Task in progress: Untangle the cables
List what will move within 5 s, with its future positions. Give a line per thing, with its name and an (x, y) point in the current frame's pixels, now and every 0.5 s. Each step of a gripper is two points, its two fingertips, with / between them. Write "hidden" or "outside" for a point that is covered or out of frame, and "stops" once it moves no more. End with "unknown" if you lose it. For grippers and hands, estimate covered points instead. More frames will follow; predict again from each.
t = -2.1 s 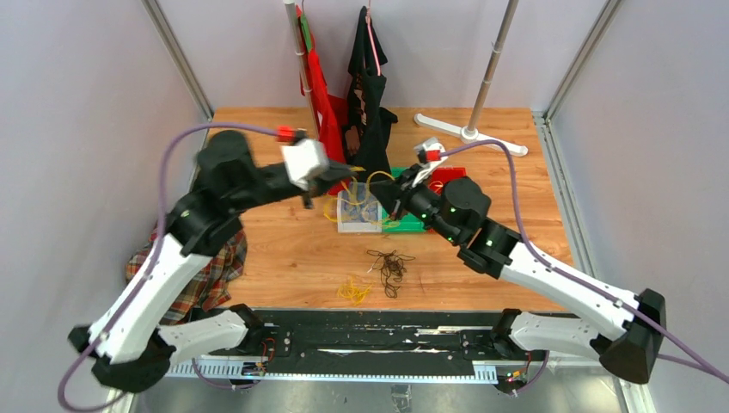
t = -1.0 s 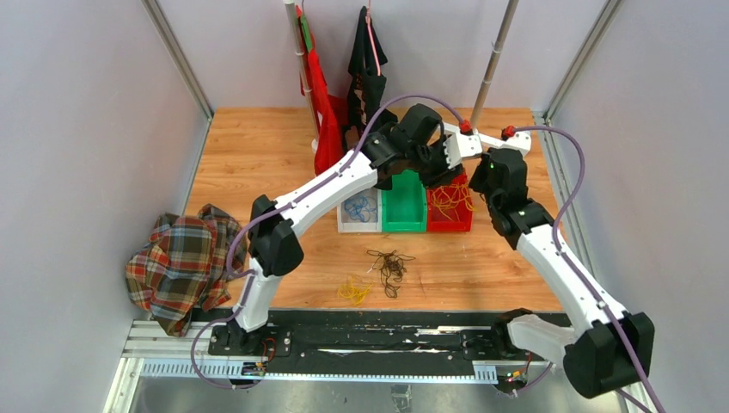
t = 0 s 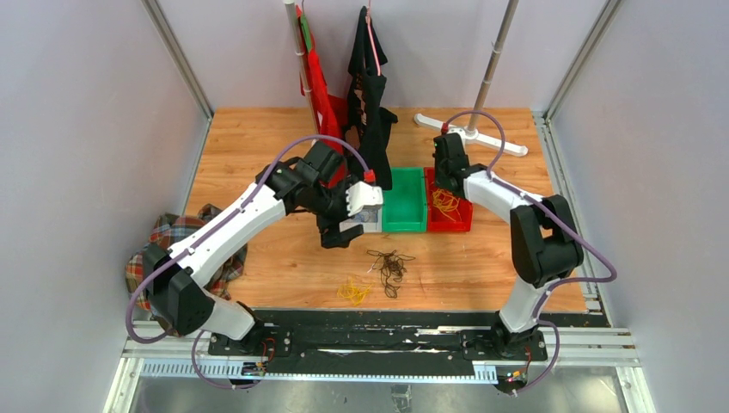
yellow cable: (354, 292) (354, 292) (354, 292) (354, 292) (354, 292) (354, 292) (346, 278) (336, 257) (337, 248) (341, 246) (350, 239)
robot's left gripper: (345, 213)/(349, 245) (338, 227)/(337, 260) (339, 227)/(338, 261) (346, 238)/(343, 271) (358, 266)/(346, 294) (356, 279)/(348, 290) (344, 257)/(344, 257) (327, 249)/(327, 249) (335, 242)/(335, 242) (340, 239)/(340, 239) (348, 233)/(348, 233)
robot's right gripper: (441, 179)/(448, 179) (437, 164)/(450, 163) (434, 186)/(434, 186) (438, 194)/(442, 194) (440, 192)/(454, 193) (448, 193)/(450, 194) (437, 199)/(443, 199) (362, 234)/(374, 226) (335, 254)/(342, 240) (337, 254)/(343, 239) (332, 259)/(337, 245)

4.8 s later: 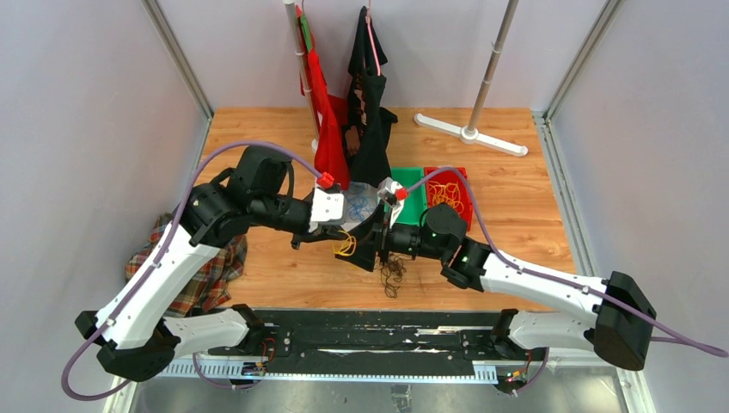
yellow cable: (345, 244) (362, 227) (379, 209) (407, 186) (438, 166) (451, 170) (450, 192) (448, 200) stops
robot's left gripper: (345, 237)/(345, 237) (353, 226)/(353, 226) (363, 203)/(363, 203) (415, 160)/(415, 160) (445, 152)/(445, 152) (453, 155)/(453, 155) (454, 180)/(455, 186) (437, 174)/(445, 199) (387, 214)/(388, 240) (382, 242)/(380, 261) (378, 243)/(376, 255)
robot's right gripper: (336, 255)/(341, 239) (335, 253)/(338, 247) (357, 258)/(365, 248) (422, 213)/(440, 212) (459, 217)/(481, 224) (471, 215)/(491, 224) (478, 214)/(498, 224) (480, 208)/(500, 218) (462, 212)/(483, 221) (455, 214)/(468, 219) (450, 215)/(460, 219)

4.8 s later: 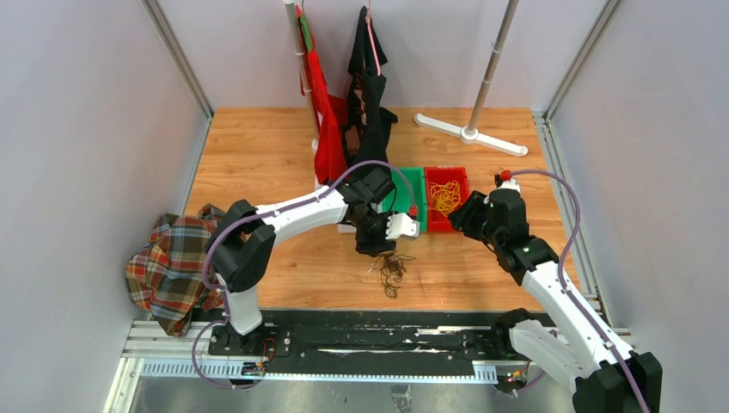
tangled dark brown cables: (391, 270) (390, 267) (383, 253) (375, 249) (375, 246) (379, 240) (382, 237) (383, 243) (381, 255) (368, 256) (378, 253)
single dark brown cable: (391, 268) (390, 265) (383, 251) (375, 247) (375, 245) (379, 240) (382, 237) (382, 241) (380, 251) (367, 254) (377, 250)
robot's left gripper: (378, 240)/(376, 256) (374, 253)/(373, 258) (372, 238)/(372, 238) (363, 241)/(363, 241) (365, 247)/(365, 247) (369, 253)/(369, 253) (373, 252)/(373, 252) (370, 229)/(370, 229) (361, 234)/(361, 234) (361, 240)/(361, 240) (365, 236)/(365, 236)
robot's right gripper: (451, 215)/(461, 219) (452, 215)/(459, 218) (431, 212)/(448, 214) (388, 235)/(403, 221) (368, 246)/(382, 228) (362, 235)/(379, 220) (368, 235)/(384, 223) (391, 247)/(396, 244) (389, 233)/(408, 218) (371, 241)/(389, 221) (363, 236)/(381, 215)

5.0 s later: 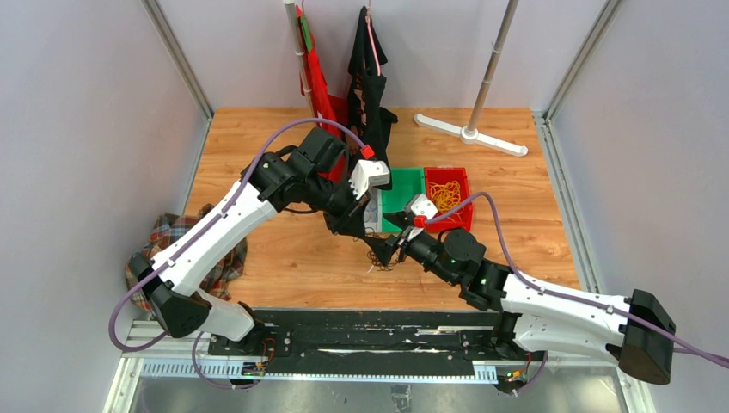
tangled dark brown cables: (379, 253) (379, 226) (380, 242) (387, 243) (392, 251) (391, 267) (377, 279) (371, 284) stops
single dark brown cable: (378, 250) (378, 226) (378, 239) (379, 231) (373, 210) (336, 133) (344, 153) (361, 174) (385, 181) (405, 180) (411, 190)
robot's left gripper: (365, 235)/(365, 235) (370, 243)/(370, 243) (372, 241)/(372, 241) (371, 225)/(371, 225) (357, 173)/(357, 173) (312, 90)/(312, 90) (306, 96)/(306, 96) (355, 168)/(355, 168) (383, 163)/(383, 163) (400, 164)/(400, 164) (412, 170)/(412, 170)
robot's right gripper: (363, 234)/(381, 214) (364, 216)/(386, 200) (353, 223)/(373, 207) (369, 238)/(375, 233) (383, 260)/(388, 256) (384, 280)/(388, 277) (360, 279)/(377, 266) (372, 255)/(391, 244) (413, 244)/(429, 240) (423, 242)/(440, 240) (430, 243)/(444, 241)

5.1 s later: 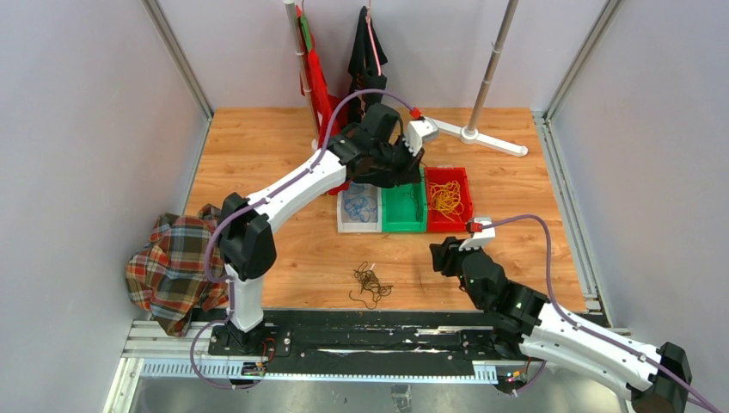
tangled dark brown cables: (369, 285) (369, 285) (369, 285) (369, 285) (369, 285) (369, 285) (374, 282) (378, 279) (380, 268) stops
robot's left gripper: (421, 180)/(421, 180) (404, 191)/(404, 191) (408, 188)/(408, 188) (405, 190)/(408, 195) (399, 184)/(411, 208) (358, 247)/(358, 270) (356, 263)/(357, 280) (362, 269)/(362, 275) (371, 256)/(371, 256) stops
robot's right gripper: (432, 244)/(445, 242) (434, 246)/(447, 245) (435, 247)/(448, 247) (436, 247)/(448, 246) (435, 247)/(447, 246) (432, 248)/(444, 247) (426, 251)/(437, 249) (403, 262)/(417, 257) (388, 268)/(401, 260) (377, 262)/(393, 246) (372, 254)/(387, 241)

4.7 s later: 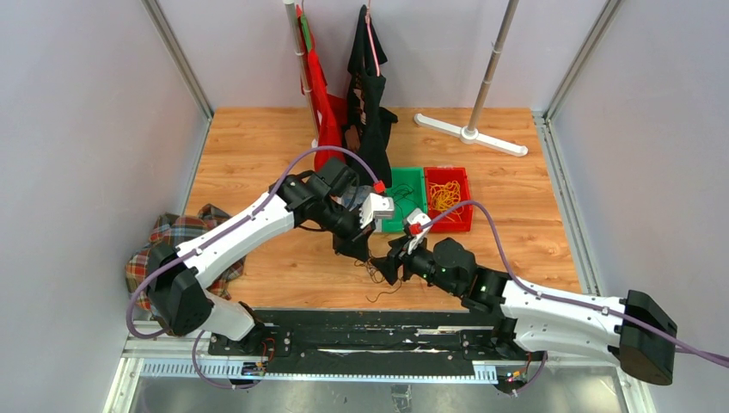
tangled dark brown cables: (378, 275) (387, 266) (393, 260) (386, 263) (379, 266) (376, 271) (376, 270) (374, 269) (370, 259) (375, 261) (382, 269)
robot's left gripper: (368, 260)/(368, 260) (372, 264)/(372, 264) (369, 241)/(369, 241) (365, 240)/(365, 240) (365, 243)/(365, 243) (369, 245)/(369, 245) (370, 245)/(370, 246) (363, 232)/(365, 251) (365, 231)/(365, 231) (366, 240)/(366, 240) (370, 250)/(370, 250)
robot's right gripper: (371, 259)/(387, 243) (372, 248)/(385, 237) (400, 255)/(401, 254) (390, 256)/(407, 243) (371, 250)/(387, 235) (366, 241)/(382, 225) (371, 238)/(371, 237) (369, 243)/(370, 243) (370, 240)/(371, 239) (367, 230)/(379, 222) (365, 232)/(375, 225)

